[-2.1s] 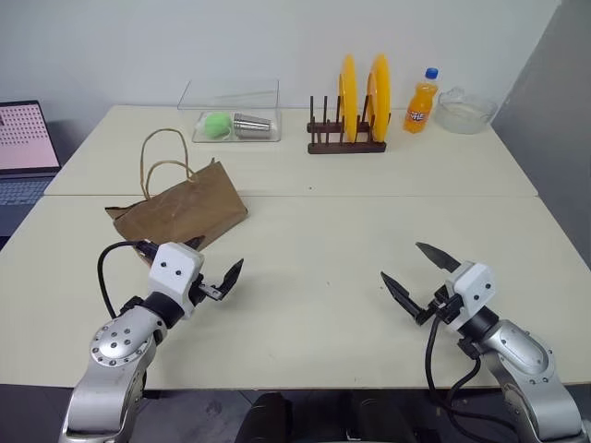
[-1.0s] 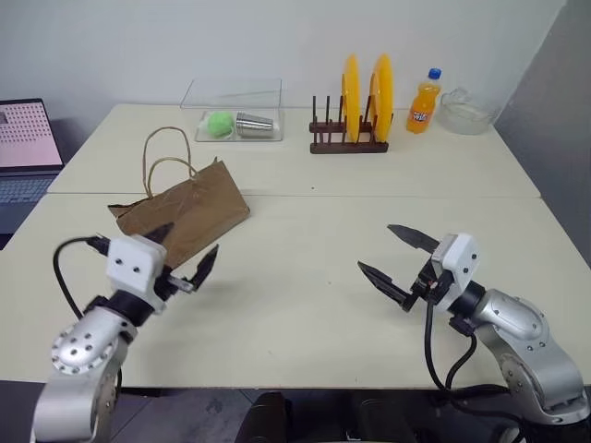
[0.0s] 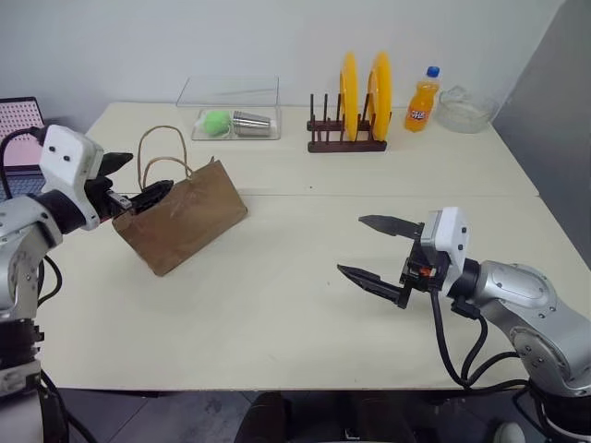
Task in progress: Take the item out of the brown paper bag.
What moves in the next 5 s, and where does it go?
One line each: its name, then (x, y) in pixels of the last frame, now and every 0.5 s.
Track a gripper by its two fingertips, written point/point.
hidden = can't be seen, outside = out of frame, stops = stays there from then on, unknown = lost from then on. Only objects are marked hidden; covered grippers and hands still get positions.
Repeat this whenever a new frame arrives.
brown paper bag: (179, 212) (179, 212) (179, 212) (224, 200) (280, 187) (309, 185) (333, 180) (325, 189) stops
left gripper: (133, 155)/(174, 182) (149, 140)/(177, 164) (170, 145)/(173, 150) (222, 124)/(223, 128) (286, 107)/(288, 111) (336, 99)/(339, 102) (351, 99)/(353, 103) (343, 116)/(347, 125) (319, 114)/(333, 145) (274, 155)/(281, 171) (239, 204)/(240, 208)
right gripper: (358, 219)/(337, 265) (355, 216)/(334, 265) (353, 218)/(332, 269) (370, 219)/(347, 267) (391, 221)/(365, 265) (426, 238)/(396, 274) (428, 241)/(397, 278) (427, 234)/(394, 271) (422, 234)/(390, 270) (412, 204)/(391, 227) (397, 167)/(389, 176)

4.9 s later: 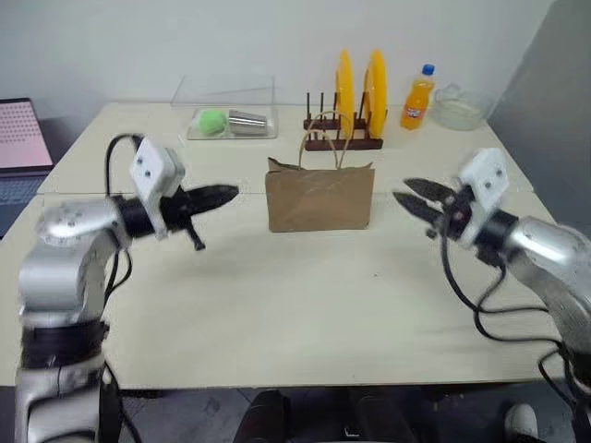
brown paper bag: (323, 190) (322, 191) (319, 193) (318, 204) (319, 238) (325, 250) stops
left gripper: (237, 188)/(238, 192) (244, 242)/(245, 245) (250, 256)/(251, 258) (254, 271)/(255, 274) (257, 276)/(258, 279) (264, 275)/(265, 279) (292, 273)/(286, 307) (329, 285)/(312, 316) (333, 298)/(314, 324) (335, 306)/(319, 328) (333, 315)/(329, 318)
right gripper: (404, 181)/(392, 193) (375, 146)/(375, 150) (356, 162)/(356, 166) (350, 191)/(349, 195) (344, 227)/(344, 231) (351, 242)/(351, 245) (364, 289)/(359, 310) (380, 305)/(370, 329) (390, 316)/(379, 339) (392, 312)/(381, 335) (387, 308)/(375, 332)

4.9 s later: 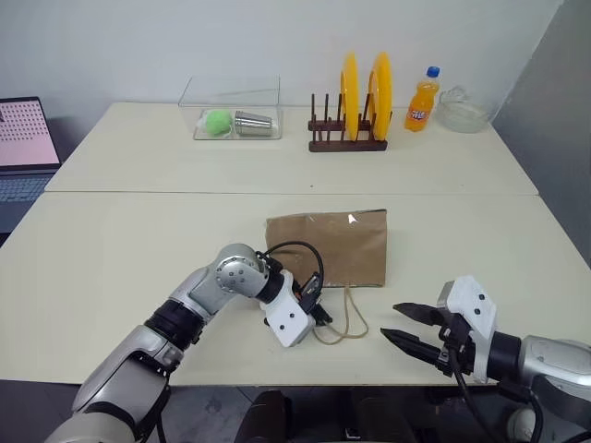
brown paper bag: (326, 252) (326, 247) (327, 244) (326, 243) (325, 239) (327, 233) (327, 229) stops
left gripper: (332, 320)/(328, 324) (337, 293)/(334, 296) (340, 273)/(338, 277) (336, 267)/(334, 270) (336, 235)/(336, 240) (336, 189)/(336, 194) (328, 156)/(329, 161) (331, 160)/(331, 164) (331, 156)/(331, 160) (331, 151)/(332, 156) (329, 150)/(330, 154)
right gripper: (392, 306)/(380, 329) (365, 316)/(359, 344) (337, 322)/(335, 349) (319, 335)/(319, 339) (317, 333)/(316, 337) (315, 333)/(315, 337) (320, 328)/(319, 335) (337, 295)/(335, 316) (312, 232)/(307, 256) (301, 219)/(299, 247) (300, 217)/(298, 247)

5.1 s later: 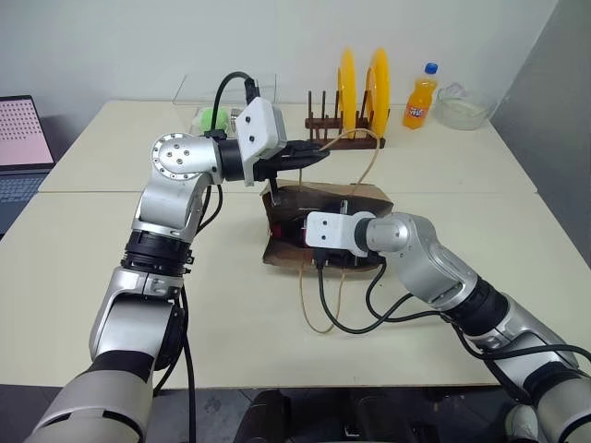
brown paper bag: (326, 225) (324, 223) (322, 222) (319, 217) (319, 214) (318, 212) (319, 210) (321, 208) (324, 206) (323, 192) (326, 189)
cola bottle with red label: (312, 232) (311, 231) (314, 231) (309, 226) (365, 224) (432, 231) (458, 234) stops
left gripper: (329, 150)/(330, 153) (330, 149)/(331, 153) (325, 152)/(326, 157) (320, 156)/(321, 161) (319, 159)/(320, 163) (318, 160)/(319, 164) (316, 157)/(318, 165) (312, 147)/(318, 168) (308, 137)/(317, 171) (279, 97)/(298, 143) (207, 165)/(244, 190)
right gripper: (300, 217)/(298, 246) (303, 217)/(301, 246) (305, 217)/(304, 246) (310, 211)/(308, 246) (370, 208)/(362, 241) (435, 216)/(424, 244) (453, 214)/(438, 243) (435, 200)/(413, 236) (417, 187)/(388, 229) (421, 184)/(389, 222) (455, 195)/(409, 218)

